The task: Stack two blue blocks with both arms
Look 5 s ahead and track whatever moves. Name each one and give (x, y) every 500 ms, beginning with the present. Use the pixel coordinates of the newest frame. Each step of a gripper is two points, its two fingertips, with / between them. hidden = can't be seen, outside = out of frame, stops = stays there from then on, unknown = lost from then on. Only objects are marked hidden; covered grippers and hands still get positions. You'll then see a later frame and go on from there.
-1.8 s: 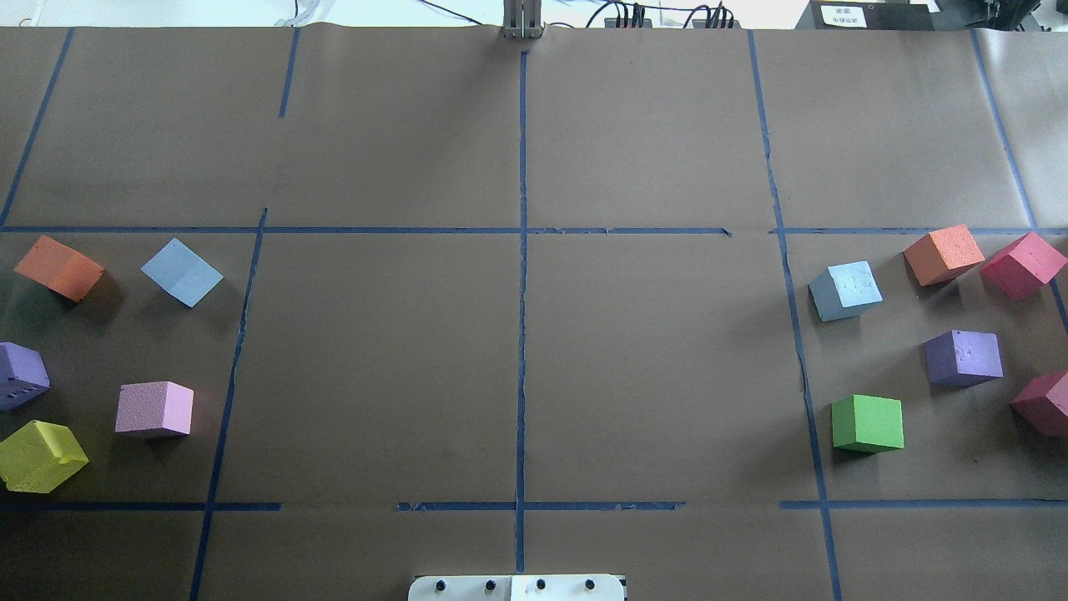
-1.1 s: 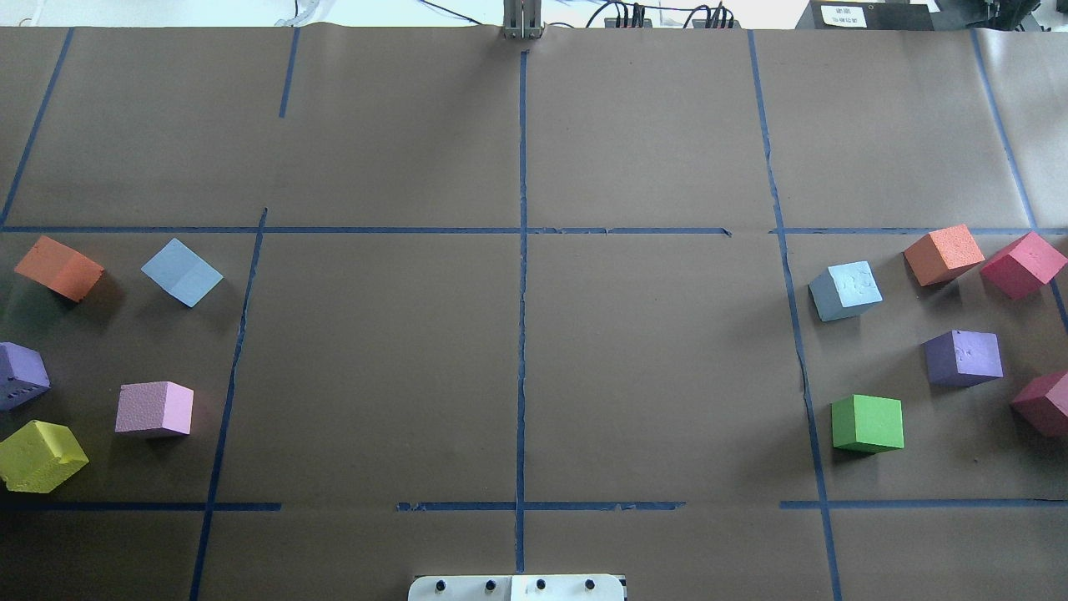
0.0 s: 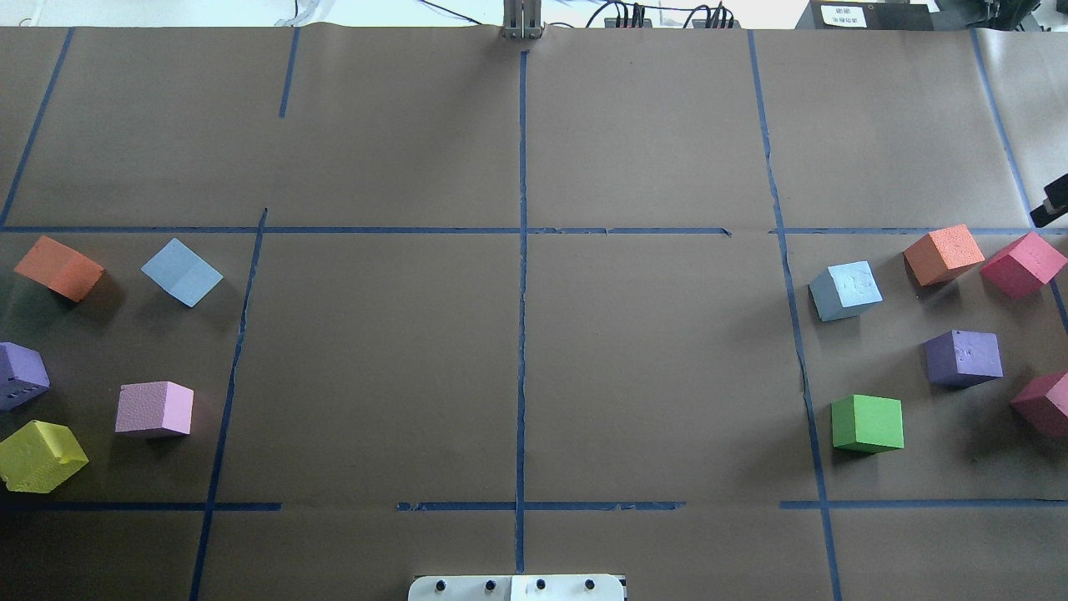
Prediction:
light blue block: (846, 290) (846, 290) (846, 290) (846, 290) (846, 290) (835, 286) (814, 277) (664, 278) (523, 281) (517, 287) (512, 290)
robot's right gripper: (1031, 226)/outside (920, 246)/(982, 243) (866, 264)/(926, 258) (832, 281)/(891, 273) (830, 290)/(889, 281) (825, 303)/(878, 294) (777, 278)/(809, 272) (588, 265)/(625, 266) (507, 284)/(541, 289) (500, 297)/(534, 302) (493, 265)/(558, 275)

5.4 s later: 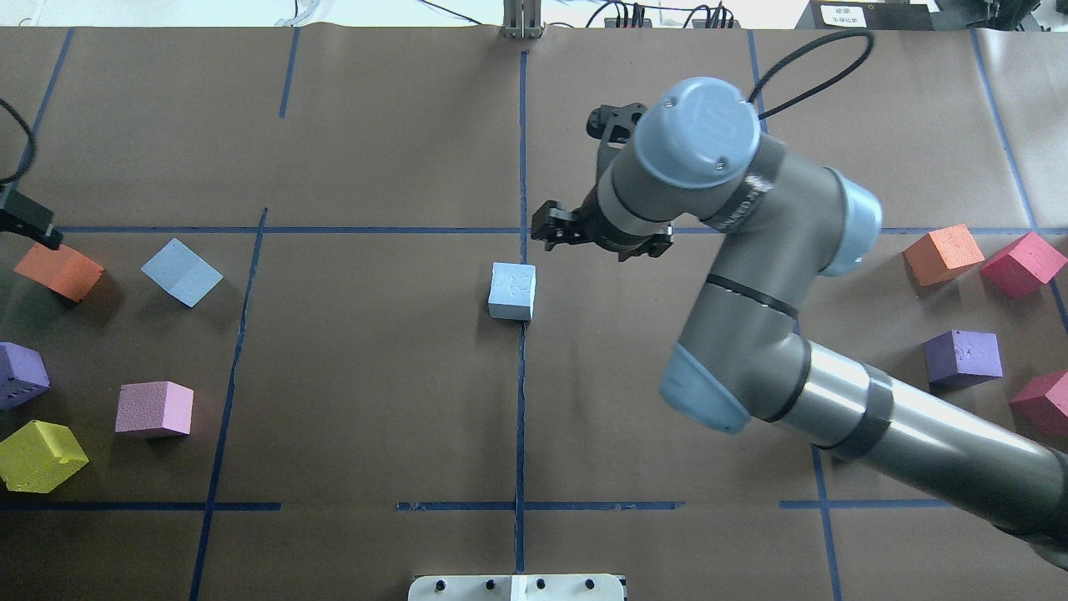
light blue block: (182, 272) (182, 272) (182, 272) (182, 272) (184, 271) (209, 260) (234, 249) (340, 244) (429, 251) (483, 271) (499, 275)
robot's left gripper: (46, 237)/(108, 248) (148, 208)/(189, 242) (160, 222)/(194, 260) (166, 239)/(204, 271) (170, 258)/(207, 289) (174, 272)/(209, 301) (211, 262)/(239, 276) (340, 238)/(373, 243) (441, 277)/(477, 280) (480, 287)/(518, 288) (493, 287)/(530, 289)
robot's right gripper: (587, 242)/(655, 249) (625, 242)/(692, 247) (628, 243)/(695, 248) (627, 246)/(693, 251) (628, 252)/(694, 257) (627, 256)/(693, 260) (636, 251)/(702, 256) (700, 230)/(766, 232) (743, 222)/(810, 221) stops

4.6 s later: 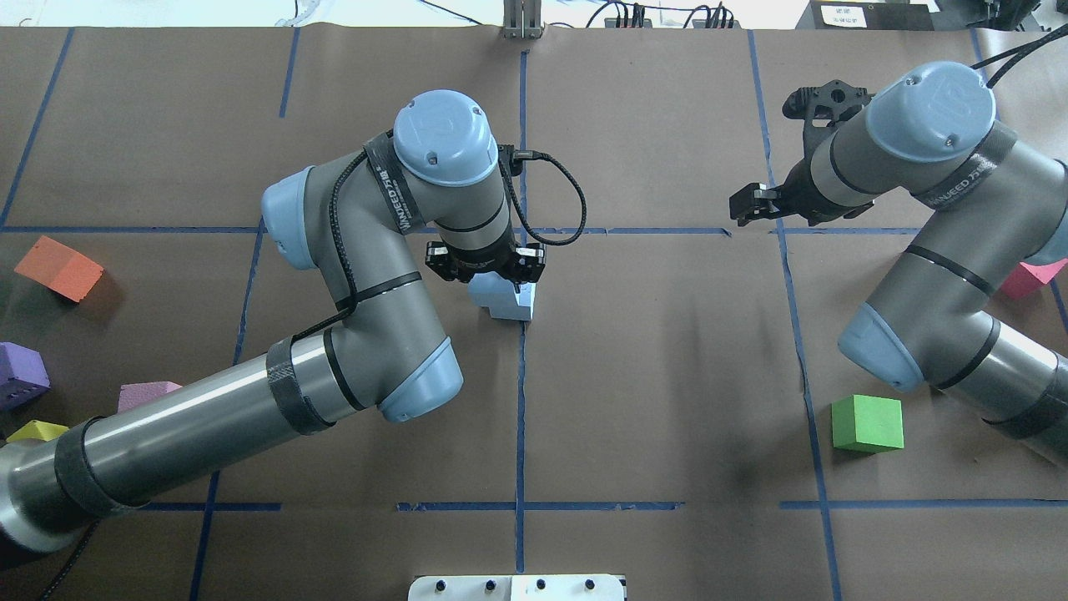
robot's left gripper: (485, 288)/(522, 289) (492, 288)/(530, 289) (491, 288)/(528, 290) (492, 283)/(528, 285) (493, 288)/(530, 291) (485, 286)/(540, 293) (477, 256)/(547, 265) (250, 162)/(324, 183) outside outside outside
robot's right gripper: (745, 221)/(809, 221) (743, 221)/(806, 221) (743, 221)/(806, 220) (743, 220)/(806, 220) (743, 221)/(806, 220) (742, 220)/(805, 220) (747, 214)/(810, 214) (865, 151)/(930, 156) outside outside outside

